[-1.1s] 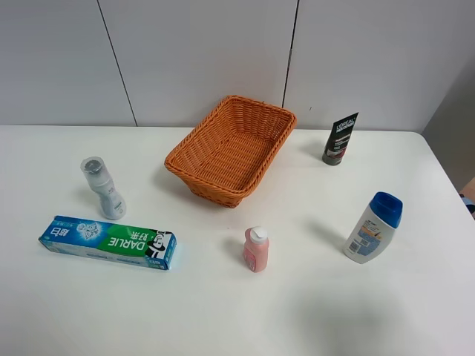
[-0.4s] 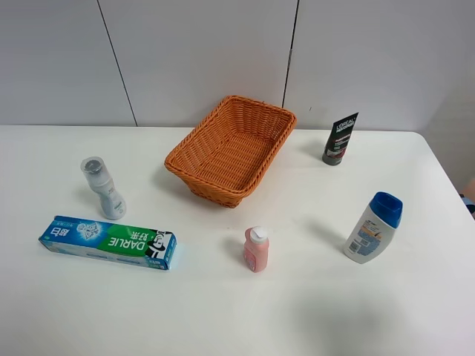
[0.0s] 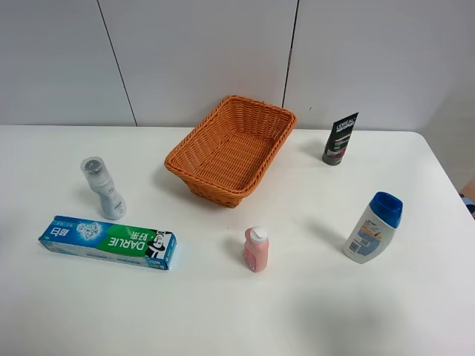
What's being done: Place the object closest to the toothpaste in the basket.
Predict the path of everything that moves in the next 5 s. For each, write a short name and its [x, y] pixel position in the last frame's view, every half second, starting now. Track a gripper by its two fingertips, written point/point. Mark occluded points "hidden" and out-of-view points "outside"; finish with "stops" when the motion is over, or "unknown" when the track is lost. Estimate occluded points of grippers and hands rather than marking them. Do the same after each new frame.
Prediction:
white bottle with clear cap: [105, 190] [105, 190] [105, 190] [105, 190] [105, 190] [105, 190] [105, 190] [135, 174] [175, 153] [209, 140] [221, 159]
black robot gripper: outside [56, 191]/[28, 176] [83, 197]/[58, 191] [132, 202]/[106, 196] [124, 188]/[98, 183] [126, 173]/[101, 168] [127, 190]/[111, 178] [156, 179]/[142, 164] [193, 159]/[181, 142] [226, 135]/[213, 119] [237, 95]/[215, 88]

